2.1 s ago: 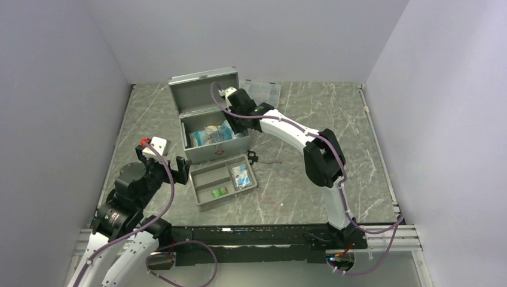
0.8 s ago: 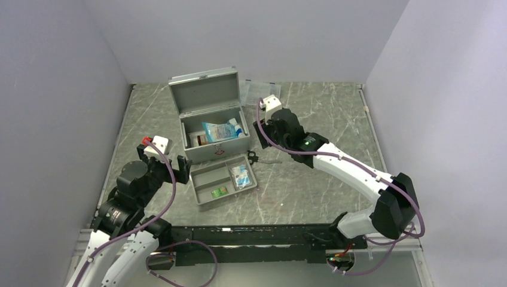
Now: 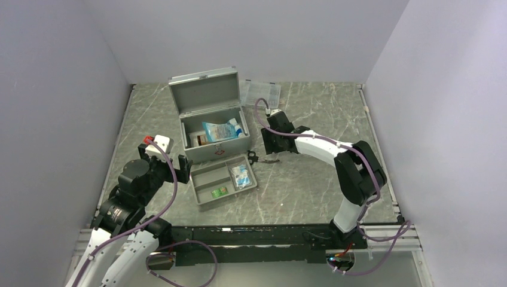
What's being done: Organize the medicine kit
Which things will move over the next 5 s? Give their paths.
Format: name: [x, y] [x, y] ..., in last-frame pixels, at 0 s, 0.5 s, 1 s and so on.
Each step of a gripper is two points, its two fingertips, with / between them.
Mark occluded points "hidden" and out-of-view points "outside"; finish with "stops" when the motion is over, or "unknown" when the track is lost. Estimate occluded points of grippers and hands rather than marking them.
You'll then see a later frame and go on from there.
black-handled scissors: [260, 159] [260, 159] [261, 163] [261, 166] [261, 166] [260, 166] [260, 167] [262, 168] [267, 168] [267, 169] hidden
robot's right gripper: [267, 150]/[278, 147] [267, 155]/[274, 154] [268, 164]/[274, 162] [269, 163]/[277, 160] [265, 170]/[273, 166] [259, 172]/[269, 167] [261, 169]/[265, 167] [263, 170]/[265, 169] [267, 166]/[269, 165] [266, 175]/[275, 171] [268, 180]/[277, 177]

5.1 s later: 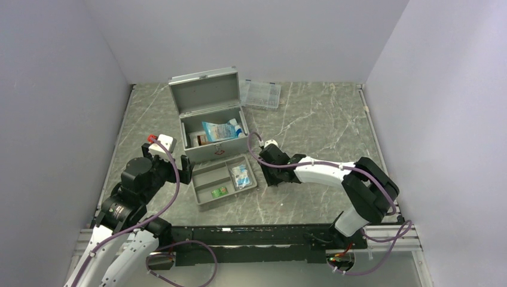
robot's right gripper: [268, 181]/[276, 177] [270, 179]/[270, 179] [269, 177]/[269, 177] [269, 176]/[271, 175] [267, 181]/[275, 178] [268, 180]/[269, 180] [269, 178]/[269, 178] [266, 176]/[272, 174] [254, 167]/[263, 163] [245, 165]/[254, 161] [241, 168]/[250, 163]

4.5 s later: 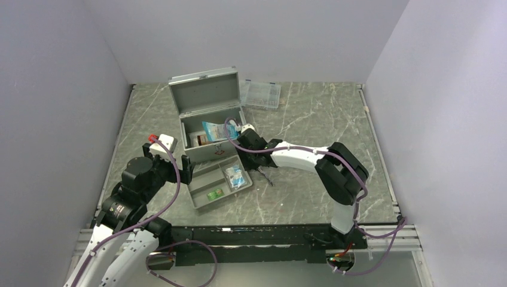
black-handled scissors: [258, 170] [258, 170] [258, 170] [257, 169] [257, 169] [257, 172] [268, 183] stops
robot's left gripper: [170, 154]/[194, 162] [170, 154]/[194, 162] [170, 154]/[194, 162] [170, 154]/[194, 162] [170, 154]/[194, 162] [176, 155]/[199, 164] [200, 158]/[218, 168] [212, 159]/[227, 167] [217, 161]/[231, 168] [221, 162]/[233, 168] [222, 162]/[235, 168]
robot's right gripper: [245, 165]/[254, 161] [241, 168]/[250, 163] [246, 163]/[256, 158] [249, 162]/[255, 159] [249, 162]/[253, 160] [251, 163]/[253, 162] [264, 173]/[266, 172] [265, 172]/[266, 172] [267, 171]/[275, 169] [277, 171]/[284, 170] [275, 171]/[281, 170]

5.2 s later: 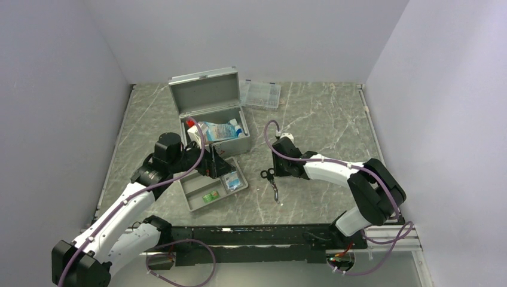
robot's left gripper: [222, 162]/[235, 168] [222, 162]/[235, 168] [222, 162]/[235, 168] [223, 163]/[235, 168] [230, 167]/[243, 171] [248, 168]/[262, 171] [259, 168]/[274, 171] [260, 166]/[277, 172] [264, 168]/[279, 176] [267, 166]/[278, 172] [270, 167]/[276, 171]
robot's right gripper: [275, 171]/[280, 170] [273, 168]/[278, 167] [272, 168]/[274, 167] [274, 167]/[275, 167] [278, 170]/[278, 170] [280, 169]/[280, 169] [287, 170]/[293, 170] [300, 173]/[306, 175] [306, 173]/[312, 175] stops

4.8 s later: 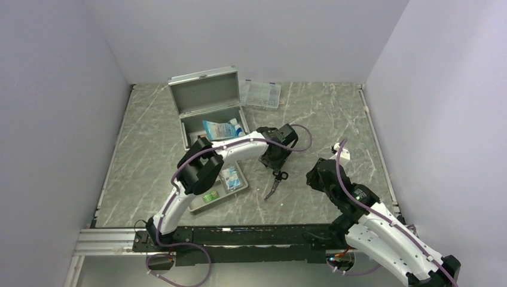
black-handled scissors: [276, 182] [276, 182] [275, 182] [274, 182] [276, 179] [277, 183] [279, 185] [280, 185] [281, 185] [279, 179] [268, 164]
robot's left gripper: [268, 166]/[276, 172] [274, 169]/[275, 170] [275, 170]/[275, 170] [273, 171]/[273, 171] [275, 168]/[275, 168] [278, 171]/[278, 171] [280, 170]/[280, 170] [280, 172]/[280, 172] [280, 169]/[285, 171] [260, 151]/[277, 161] [243, 161]/[257, 173]
robot's right gripper: [308, 174]/[313, 175] [308, 174]/[313, 176] [308, 174]/[313, 176] [304, 173]/[311, 175] [293, 175]/[302, 177] [290, 173]/[300, 176] [287, 174]/[296, 177] [289, 175]/[290, 175] [289, 174]/[290, 174] [289, 168]/[289, 168] [278, 149]/[278, 149]

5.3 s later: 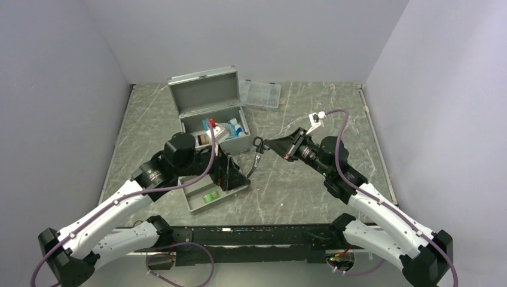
black-handled scissors: [257, 155] [250, 142] [246, 140] [244, 141] [243, 141] [243, 140] [242, 139] [237, 130] [227, 121] [227, 115] [220, 120]
robot's left gripper: [239, 167]/[249, 180] [235, 171]/[243, 181] [229, 165]/[233, 172] [230, 162]/[232, 165] [230, 162]/[231, 163] [233, 163]/[233, 163] [231, 162]/[231, 162] [224, 151]/[224, 151] [216, 137]/[216, 137] [213, 126]/[213, 126] [207, 128]/[207, 128]
robot's right gripper: [267, 141]/[267, 141] [260, 130]/[260, 130] [258, 129]/[258, 129] [256, 130]/[256, 130] [254, 132]/[254, 132] [255, 131]/[255, 131] [255, 133]/[255, 133] [270, 141]/[273, 142] [279, 151]/[284, 153] [279, 159]/[285, 161] [281, 162]/[287, 164]

